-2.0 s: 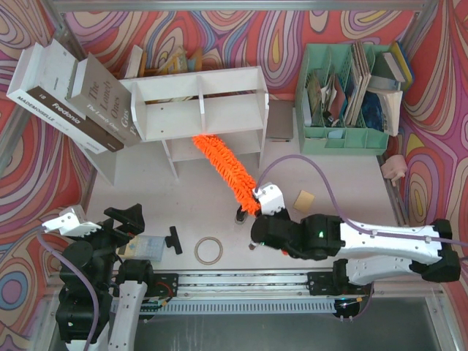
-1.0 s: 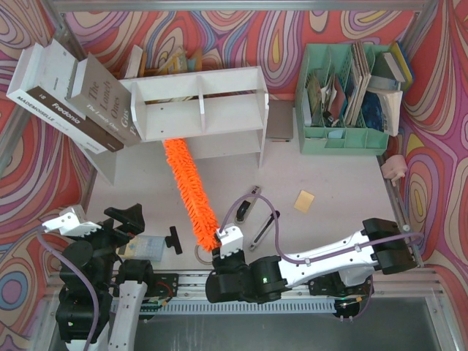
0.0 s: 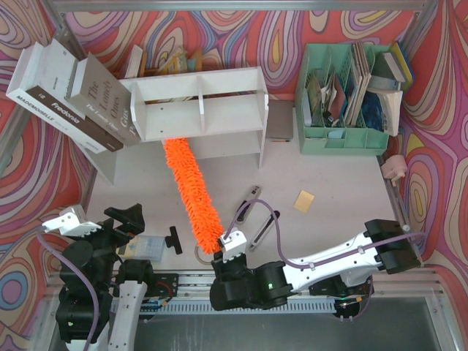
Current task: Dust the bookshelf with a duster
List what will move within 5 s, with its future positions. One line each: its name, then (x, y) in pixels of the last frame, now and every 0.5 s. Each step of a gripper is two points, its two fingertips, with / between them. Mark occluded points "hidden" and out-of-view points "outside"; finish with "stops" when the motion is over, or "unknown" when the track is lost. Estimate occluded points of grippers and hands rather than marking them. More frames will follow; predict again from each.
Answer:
orange fluffy duster: (201, 213) (238, 205) (259, 200) (255, 201) (250, 201) (251, 200) (248, 200) (221, 203) (229, 201) (249, 199) (247, 199)
robot's right gripper: (213, 262)/(220, 259) (245, 247)/(252, 247) (259, 243)/(266, 243) (256, 247)/(263, 248) (252, 248)/(259, 248) (250, 244)/(257, 244) (248, 243)/(255, 242) (233, 250)/(239, 249) (219, 254)/(225, 252) (249, 242)/(256, 243) (236, 247)/(242, 246)

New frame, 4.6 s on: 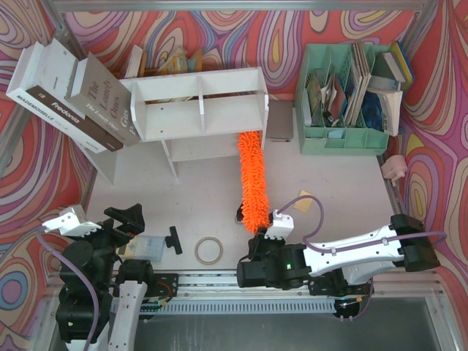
orange fluffy duster: (254, 198) (245, 199) (236, 201) (238, 201) (226, 201) (220, 202) (220, 202) (224, 202) (239, 200) (234, 200) (222, 201)
robot's right gripper: (251, 241)/(258, 242) (229, 250)/(236, 248) (230, 249)/(236, 247) (244, 243)/(251, 243) (227, 248)/(233, 246) (239, 243)/(246, 242) (243, 242)/(249, 242) (226, 250)/(232, 249) (244, 243)/(250, 243) (238, 245)/(244, 244) (217, 252)/(224, 250)

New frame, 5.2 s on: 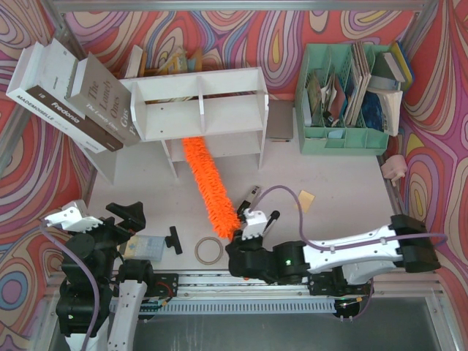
orange fluffy duster: (216, 202) (256, 193) (244, 196) (217, 203) (219, 205) (228, 208) (232, 212) (231, 215) (230, 218) (229, 228) (232, 229)
robot's right gripper: (227, 247)/(234, 246) (261, 232)/(268, 232) (260, 235)/(267, 235) (228, 249)/(235, 246) (239, 250)/(245, 246) (257, 253)/(262, 248) (263, 258)/(268, 253) (264, 259)/(269, 254) (262, 262)/(267, 257) (260, 268)/(265, 263) (262, 271)/(267, 266)

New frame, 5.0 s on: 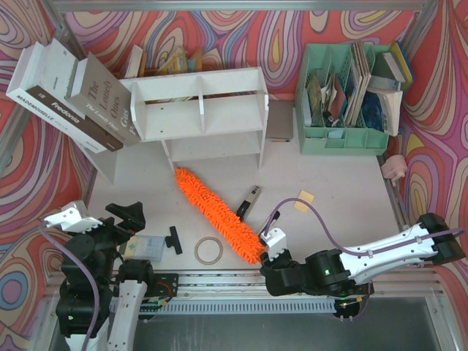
orange fluffy duster: (233, 229) (236, 219) (254, 213) (244, 214) (244, 221) (245, 221) (251, 210) (231, 208) (231, 206) (231, 206) (224, 207)
robot's left gripper: (116, 215)/(139, 202) (115, 215)/(139, 203) (115, 215)/(139, 203) (115, 215)/(139, 203) (115, 215)/(139, 203) (115, 215)/(139, 202) (117, 213)/(141, 200) (123, 204)/(149, 192) stops
robot's right gripper: (261, 270)/(266, 266) (265, 262)/(271, 258) (281, 257)/(289, 254) (269, 261)/(275, 257) (269, 270)/(275, 266) (271, 267)/(277, 264) (266, 256)/(273, 254) (249, 252)/(255, 250) (237, 251)/(243, 249) (262, 244)/(268, 244) (229, 255)/(235, 252)

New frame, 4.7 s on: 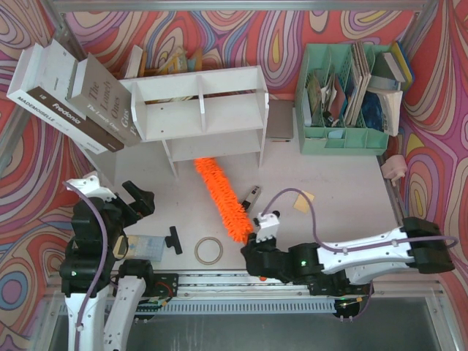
orange fluffy duster: (228, 207) (220, 207) (255, 200) (237, 203) (233, 204) (252, 204) (261, 202) (262, 201) (248, 204) (226, 205) (213, 210)
robot's right gripper: (242, 250)/(248, 248) (235, 249)/(241, 247) (259, 242)/(265, 241) (230, 251)/(236, 248) (250, 242)/(257, 242) (262, 241)/(267, 242) (260, 243)/(266, 244) (261, 240)/(267, 241) (260, 240)/(266, 241) (238, 246)/(244, 245) (223, 254)/(229, 251)

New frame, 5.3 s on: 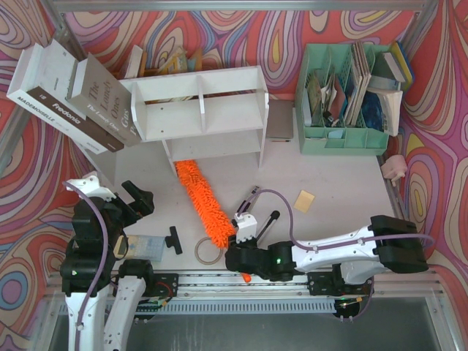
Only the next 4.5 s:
orange fluffy duster: (210, 211) (213, 210) (215, 212) (217, 216) (218, 227) (215, 238) (206, 227) (196, 222) (180, 210) (169, 202)
robot's right gripper: (226, 255)/(232, 253) (229, 251)/(235, 249) (232, 255)/(238, 252) (235, 259)/(241, 256) (244, 272)/(250, 268) (242, 280)/(248, 276) (227, 270)/(233, 266) (223, 267)/(229, 263) (190, 256)/(197, 254) (174, 248)/(181, 247)

